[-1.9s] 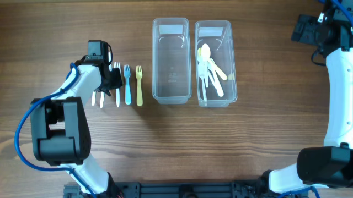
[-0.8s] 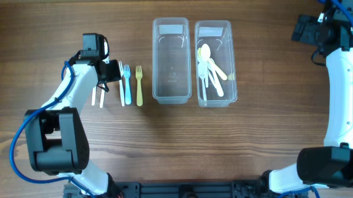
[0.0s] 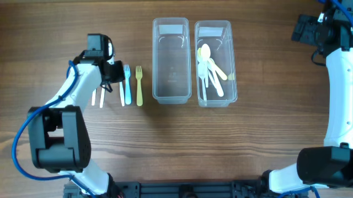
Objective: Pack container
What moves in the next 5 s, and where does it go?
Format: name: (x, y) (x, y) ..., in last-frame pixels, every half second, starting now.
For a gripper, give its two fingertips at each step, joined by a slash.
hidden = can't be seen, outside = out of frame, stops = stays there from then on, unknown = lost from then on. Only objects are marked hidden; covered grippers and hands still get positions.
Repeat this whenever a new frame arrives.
white plastic fork: (121, 84) (121, 84) (121, 84) (120, 86) (137, 46) (168, 53) (173, 63) (178, 73) (180, 76) stops
blue plastic fork: (127, 85) (127, 85) (134, 84) stops
robot's left gripper: (112, 75)/(121, 74) (116, 79)/(125, 78) (117, 82)/(125, 81) (120, 83)/(120, 83) (136, 47)/(137, 47) (169, 51)/(170, 51) (165, 58)/(177, 58) (142, 51)/(156, 51) (114, 55)/(118, 54) (120, 77)/(126, 76) (127, 72)/(131, 71)

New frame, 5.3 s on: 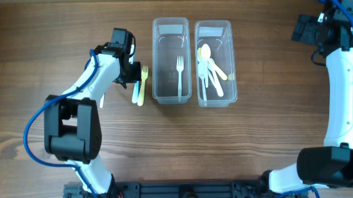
blue plastic fork: (136, 84) (136, 84) (136, 84) (136, 84) (135, 84) (132, 81) (145, 54) (165, 54) (168, 63) (167, 71) (167, 73)
robot's left gripper: (130, 77)/(134, 77) (131, 78)/(137, 78) (135, 77)/(140, 77) (135, 78)/(140, 78) (137, 81)/(138, 81) (132, 80)/(133, 80) (141, 45)/(142, 45) (169, 52)/(169, 52) (170, 60)/(173, 60) (168, 57)/(176, 57) (122, 53)/(127, 52)

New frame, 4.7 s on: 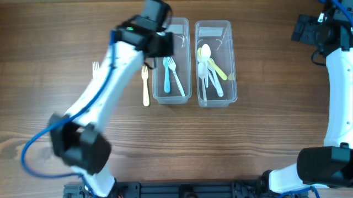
yellow plastic fork: (146, 86) (146, 86) (146, 86) (146, 86) (146, 86) (146, 86) (145, 86) (140, 88) (133, 90) (130, 90) (133, 61)
robot's left gripper: (160, 47)/(167, 47) (121, 62)/(128, 59) (128, 82)/(138, 78) (130, 91)/(143, 87) (131, 85)/(147, 83) (133, 89)/(148, 87) (133, 89)/(148, 87) (128, 91)/(143, 89) (127, 92)/(135, 91) (131, 91)/(132, 91) (129, 61)/(130, 61)

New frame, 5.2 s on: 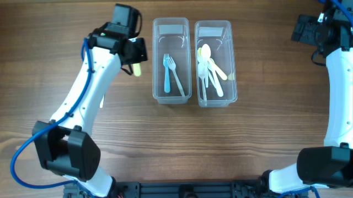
yellow plastic fork: (133, 51) (152, 63) (171, 75) (184, 83) stops
white plastic fork: (104, 86) hidden hidden hidden (104, 86) (104, 86) (104, 86) (106, 86) (106, 86) (110, 81) (121, 57)
robot's left gripper: (135, 55)/(137, 54) (165, 59)/(166, 59) (162, 56)/(176, 57) (123, 59)/(135, 58) (97, 67)/(111, 65) (99, 81)/(106, 80) (100, 82)/(109, 81) (103, 85)/(111, 84) (105, 85)/(108, 85) (107, 83)/(107, 83) (121, 55)/(121, 55)

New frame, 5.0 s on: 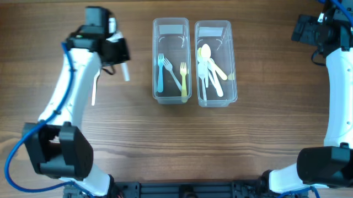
white plastic fork: (122, 55) (166, 59) (176, 64) (177, 69) (178, 71) stops
white plastic fork: (95, 84) (95, 84) hidden hidden hidden (95, 84) (95, 84) (95, 83) (95, 83) (95, 83) (99, 52)
robot's left gripper: (126, 55)/(126, 55) (173, 59)/(174, 59) (173, 61)/(175, 61) (166, 58)/(177, 58) (103, 48)/(119, 45) (81, 69)/(95, 65) (92, 77)/(105, 76) (88, 85)/(101, 83) (91, 86)/(102, 84) (97, 85)/(97, 85) (101, 52)/(101, 52)

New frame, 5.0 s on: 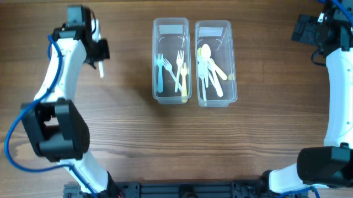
white plastic fork: (99, 52) (147, 44) (172, 51) (173, 63) (174, 72) stops
robot's left gripper: (101, 52)/(101, 52) (149, 48)/(149, 48) (171, 54)/(172, 54) (166, 62)/(178, 62) (150, 53)/(178, 49) (66, 37)/(101, 22) (65, 38)/(99, 22) (54, 46)/(90, 29) (18, 106)/(54, 89) (67, 106)/(94, 96) (80, 110)/(104, 101)

